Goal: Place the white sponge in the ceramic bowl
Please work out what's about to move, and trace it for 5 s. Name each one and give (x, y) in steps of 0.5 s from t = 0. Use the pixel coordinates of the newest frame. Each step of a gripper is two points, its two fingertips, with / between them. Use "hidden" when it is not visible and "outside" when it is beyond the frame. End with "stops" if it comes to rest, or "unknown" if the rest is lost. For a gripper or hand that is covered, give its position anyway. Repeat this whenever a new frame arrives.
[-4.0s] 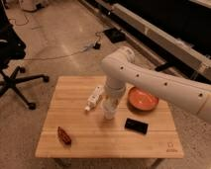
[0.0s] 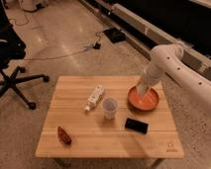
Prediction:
white sponge: (142, 90) (146, 85) (149, 81) (149, 82) (149, 83) (149, 85) (149, 86) (149, 87) (149, 88) (149, 90) (149, 90)
robot's right gripper: (140, 89)/(138, 87) (145, 84)/(143, 83) (147, 81)/(146, 80) (149, 84)/(148, 83) (150, 87)/(145, 83) (149, 89)/(143, 85) (149, 90)/(143, 86) (151, 92)/(141, 84) stops

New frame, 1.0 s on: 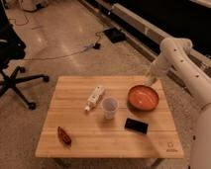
white sponge: (149, 81) (149, 82) (149, 83) (149, 85) (149, 86) (149, 87) (149, 88) (149, 90) stops
robot's right gripper: (147, 81)/(146, 80) (149, 84)/(148, 83) (150, 87)/(145, 83) (149, 89)/(143, 85) (149, 90)/(143, 86) (151, 92)/(141, 84) (151, 92)/(141, 85) (151, 92)/(141, 85) (151, 92)/(141, 85) (152, 93)/(140, 84) (154, 94)/(138, 83)

